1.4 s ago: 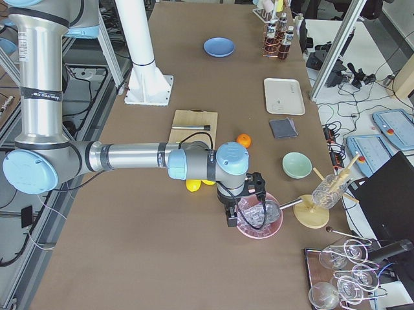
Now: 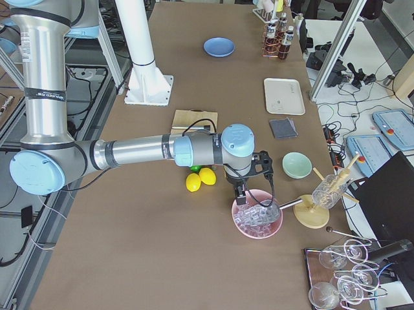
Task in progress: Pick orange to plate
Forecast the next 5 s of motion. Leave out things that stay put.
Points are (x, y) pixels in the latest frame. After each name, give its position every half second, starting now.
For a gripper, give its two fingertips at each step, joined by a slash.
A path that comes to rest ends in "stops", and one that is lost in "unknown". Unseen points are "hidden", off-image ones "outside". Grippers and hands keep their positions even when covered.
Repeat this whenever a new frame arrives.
blue plate: (219, 47) (219, 47) (219, 47) (219, 47) (221, 46) (222, 46) (230, 57) (236, 72) (234, 85) (234, 89) (234, 90)
robot's left gripper: outside (231, 6)/(229, 9) (226, 23)/(224, 26) (221, 35)/(220, 38) (220, 41)/(219, 43) (220, 42)/(220, 42) (231, 46)/(231, 46) (232, 68)/(232, 69) (231, 77)/(232, 77) (234, 70)/(235, 73) (243, 39)/(242, 43)
robot's right gripper: (234, 178)/(239, 201) (234, 153)/(235, 173) (235, 142)/(234, 159) (234, 140)/(234, 157) (234, 140)/(234, 156) (234, 138)/(234, 155) (235, 138)/(235, 154) (235, 138)/(235, 155) (236, 138)/(236, 155) (238, 137)/(238, 153) (243, 134)/(243, 150)

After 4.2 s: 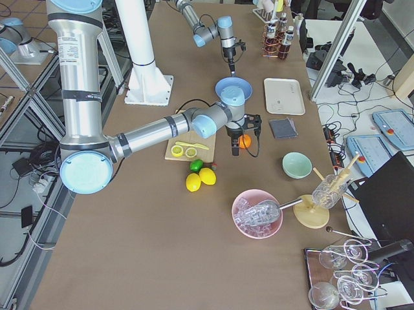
orange: (243, 141) (243, 141) (243, 141) (243, 141) (243, 141) (243, 141) (243, 141) (243, 140) (242, 123) (241, 107) (236, 95)
robot's left gripper: (232, 77)/(232, 78) (237, 61)/(238, 65) (245, 27)/(243, 32) outside/(239, 1) outside outside stops
robot's right gripper: (236, 138)/(236, 154) (240, 136)/(240, 152) (243, 134)/(244, 150) (247, 134)/(248, 148) (251, 134)/(252, 148) (248, 133)/(249, 146) (245, 134)/(245, 147) (244, 136)/(244, 149) (244, 134)/(244, 144) (244, 107)/(242, 116) (236, 85)/(232, 92)

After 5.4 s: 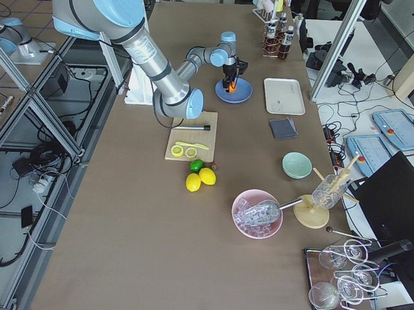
robot's right gripper: (232, 86)/(228, 92) (232, 86)/(228, 92) (236, 82)/(231, 91) (246, 80)/(241, 89) (255, 94)/(252, 106) (252, 130)/(254, 144) (232, 178)/(237, 197) (210, 201)/(211, 225) (206, 205)/(205, 229) stops

